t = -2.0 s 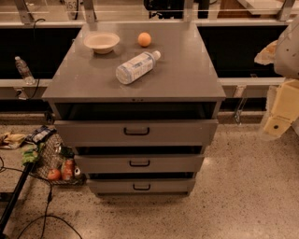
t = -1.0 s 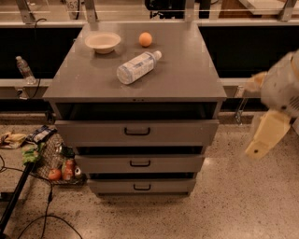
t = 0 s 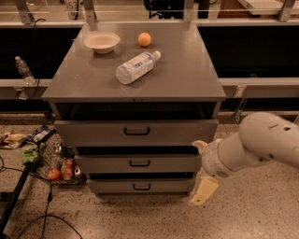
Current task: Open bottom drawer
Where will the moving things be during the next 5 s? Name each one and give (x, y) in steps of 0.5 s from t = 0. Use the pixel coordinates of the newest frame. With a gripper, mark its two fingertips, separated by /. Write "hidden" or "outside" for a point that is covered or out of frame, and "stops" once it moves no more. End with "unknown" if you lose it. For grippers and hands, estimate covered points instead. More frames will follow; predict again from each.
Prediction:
robot gripper with tan fingers: (193, 144)/(193, 203) (194, 140)/(190, 199) (192, 143)/(184, 199) (182, 155)/(174, 203) (174, 165)/(169, 207) (171, 169)/(168, 209) (172, 170)/(169, 211) (174, 176)/(171, 214) (173, 176)/(171, 213) (173, 176)/(170, 212) (175, 174)/(171, 209)

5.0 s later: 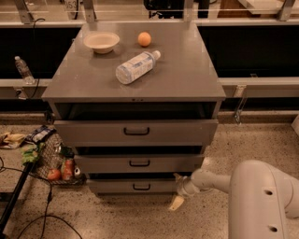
robot gripper with tan fingers: (175, 174)/(171, 209) (175, 173)/(169, 206) (172, 175)/(167, 202) (171, 175)/(167, 194) (170, 177)/(168, 191) (169, 180)/(168, 191) (168, 182)/(168, 191) (171, 182)/(171, 200) (173, 181)/(172, 205) (173, 180)/(174, 209) (175, 174)/(175, 212)

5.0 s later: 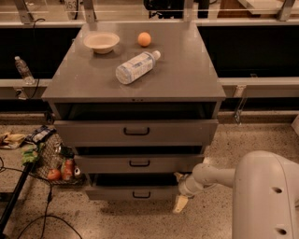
grey drawer with black handle: (141, 187) (141, 187) (141, 187) (141, 187) (141, 187) (141, 190) (141, 193) (141, 195) (141, 197) (141, 199) (141, 200)
robot gripper with tan fingers: (175, 174)/(175, 212) (174, 174)/(173, 211) (172, 175)/(171, 211) (170, 180)/(169, 205) (170, 182)/(168, 195) (169, 188)/(167, 201) (168, 194)/(166, 207) (167, 197)/(165, 213) (166, 200)/(165, 224) (165, 205)/(164, 220) (165, 207)/(164, 216)

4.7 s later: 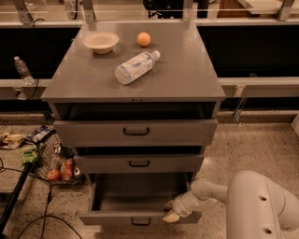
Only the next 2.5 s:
robot gripper with tan fingers: (165, 206)/(164, 219) (166, 207)/(165, 215) (166, 208)/(166, 211) (177, 192)/(172, 219) (184, 192)/(179, 215) (200, 196)/(198, 204)

